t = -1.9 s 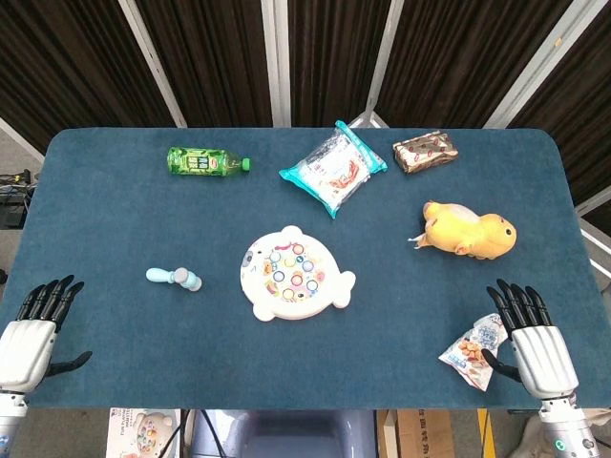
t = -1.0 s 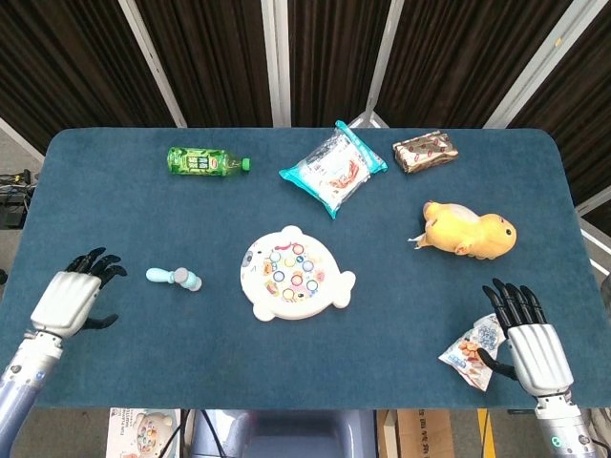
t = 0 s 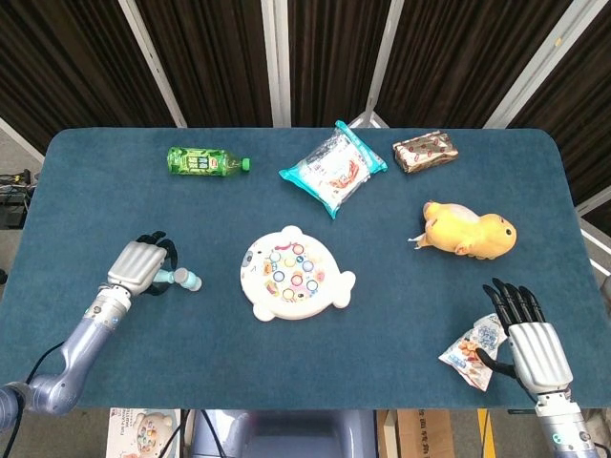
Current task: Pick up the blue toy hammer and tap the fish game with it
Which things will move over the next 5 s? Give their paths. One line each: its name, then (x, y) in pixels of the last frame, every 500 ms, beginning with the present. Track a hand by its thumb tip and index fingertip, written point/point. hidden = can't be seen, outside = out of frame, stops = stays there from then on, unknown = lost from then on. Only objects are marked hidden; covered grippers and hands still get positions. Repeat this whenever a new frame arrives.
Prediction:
blue toy hammer: (176, 278) (176, 278) (176, 278) (176, 278) (175, 276) (177, 271) (187, 258) (218, 238) (253, 236) (265, 240) (264, 243)
left hand: (167, 287)/(174, 268) (173, 288)/(179, 267) (175, 288)/(180, 267) (178, 287)/(183, 268) (176, 286)/(180, 268) (179, 281)/(183, 264) (188, 270)/(192, 252) (219, 251)/(224, 231) (252, 248)/(259, 229) (265, 252)/(272, 233) (264, 254)/(272, 236)

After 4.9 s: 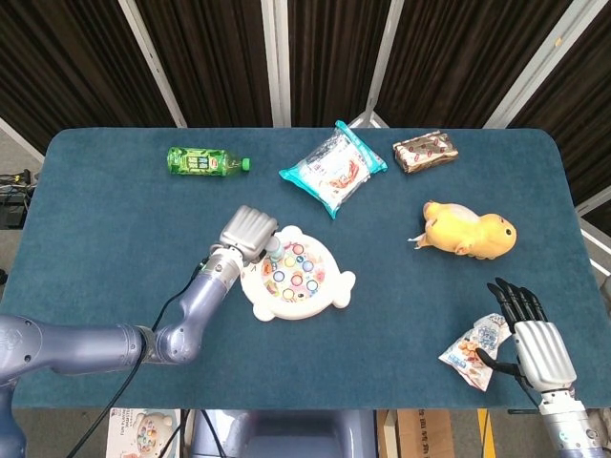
blue toy hammer: (264, 242) (264, 244) (272, 244) (276, 247) (276, 251) (272, 246) (226, 255) (182, 267) (175, 273) stops
left hand: (264, 254)/(272, 236) (264, 256)/(271, 237) (272, 256)/(279, 236) (276, 259)/(283, 239) (276, 262)/(283, 244) (273, 258)/(280, 238) (227, 267)/(233, 247) (184, 278)/(189, 259) (178, 284)/(182, 265) (177, 287)/(181, 268) (175, 289)/(180, 269)

